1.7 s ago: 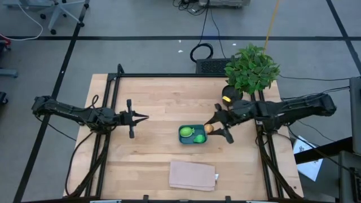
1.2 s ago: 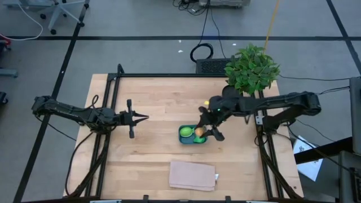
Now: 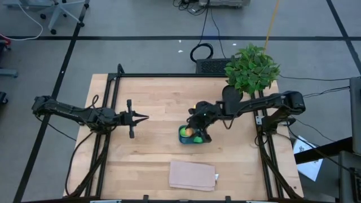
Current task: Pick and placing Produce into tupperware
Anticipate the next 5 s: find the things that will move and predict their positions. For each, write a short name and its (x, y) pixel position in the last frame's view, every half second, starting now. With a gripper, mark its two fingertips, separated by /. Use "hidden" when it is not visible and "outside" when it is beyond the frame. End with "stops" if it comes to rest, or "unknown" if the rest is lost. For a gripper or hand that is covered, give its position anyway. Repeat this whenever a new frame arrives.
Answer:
orange striped toy produce: (189, 132) (191, 137) stops
robot's right gripper: (189, 136)/(186, 129) (191, 140)/(187, 134) (189, 142)/(186, 136) (190, 143)/(187, 137) (190, 143)/(187, 136) (190, 142)/(187, 136) (190, 143)/(187, 136) (190, 143)/(187, 135) (190, 141)/(187, 133) (188, 132)/(186, 125) (187, 130)/(187, 130)

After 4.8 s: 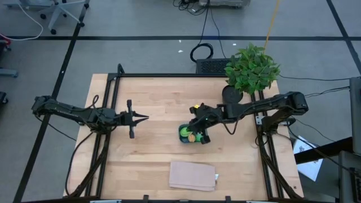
robot's left gripper: (149, 117)/(149, 118) (149, 117)/(149, 118) (148, 113)/(148, 114) (148, 113)/(148, 114) (147, 113)/(148, 114) (145, 111)/(146, 112) (142, 111)/(142, 112) (139, 113)/(139, 113) (138, 117)/(138, 117) (142, 114)/(142, 114) (142, 118)/(142, 118)
robot's right gripper: (187, 130)/(187, 130) (187, 131)/(187, 131) (193, 118)/(193, 118) (206, 125)/(206, 125) (219, 137)/(219, 137) (222, 126)/(222, 126) (225, 122)/(225, 122) (227, 121)/(227, 121) stops

